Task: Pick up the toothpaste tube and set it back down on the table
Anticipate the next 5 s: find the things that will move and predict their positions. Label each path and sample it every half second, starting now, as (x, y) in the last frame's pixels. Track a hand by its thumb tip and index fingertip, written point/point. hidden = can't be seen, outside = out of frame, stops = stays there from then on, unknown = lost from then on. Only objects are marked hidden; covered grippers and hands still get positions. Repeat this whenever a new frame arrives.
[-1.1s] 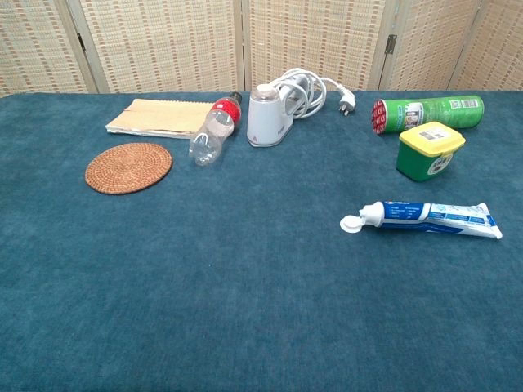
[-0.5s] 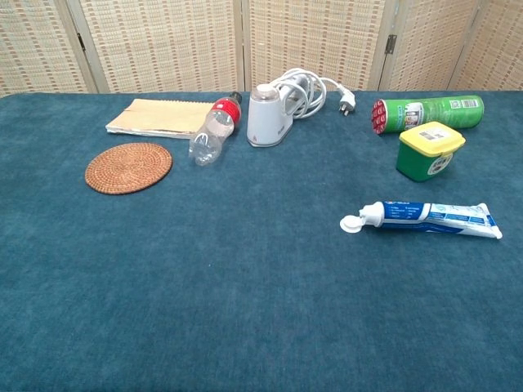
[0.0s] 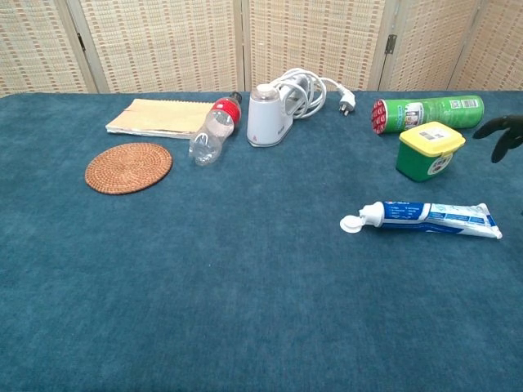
blue and white toothpaste tube: (425, 218) (425, 218) (425, 217) (414, 213) (386, 206) (315, 194) (236, 187) (168, 154) (137, 137) (117, 133) (113, 145)
left robot hand: outside outside outside outside outside outside (0, 0)/(30, 13) (0, 0)/(62, 16) (5, 0)/(81, 5) (12, 0)/(99, 0) (20, 0)/(101, 0)
right robot hand: (521, 213)/(474, 136) (446, 229)/(412, 179) (417, 230)/(396, 198) (405, 223)/(390, 197) (379, 213)/(367, 188) (313, 200)/(302, 174) (237, 195)/(228, 165) (169, 162)/(168, 129) (135, 144)/(141, 111) (109, 136)/(121, 106) (105, 149)/(117, 117)

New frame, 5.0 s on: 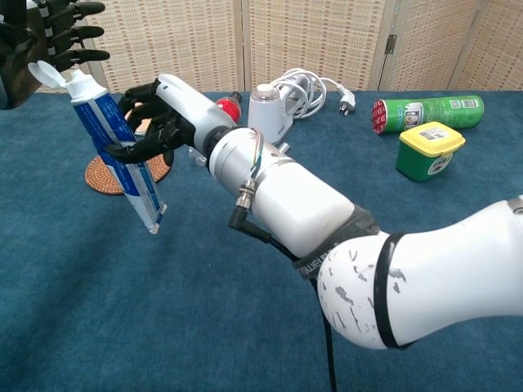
blue and white toothpaste tube: (113, 145) (102, 152) (114, 158) (120, 160) (112, 161) (115, 167) (137, 169) (246, 179) (299, 197) (309, 215) (309, 215)
left robot hand: (20, 0)/(101, 0) (37, 0)/(114, 0) (60, 0)/(134, 4) (90, 0)/(151, 14) (117, 7)/(164, 30) (127, 22)/(169, 48) (101, 0)/(151, 31) (73, 10)/(126, 38) (58, 19)/(109, 45) (40, 25)/(88, 48) (20, 87)/(18, 47)
right robot hand: (105, 149)/(117, 117) (96, 160)/(103, 127) (109, 163)/(112, 130) (114, 165)/(117, 132) (106, 166)/(108, 133) (108, 172)/(108, 138) (132, 176)/(130, 141) (239, 185)/(221, 158) (303, 184)/(268, 151) (335, 168)/(283, 119) (467, 105)/(425, 39)

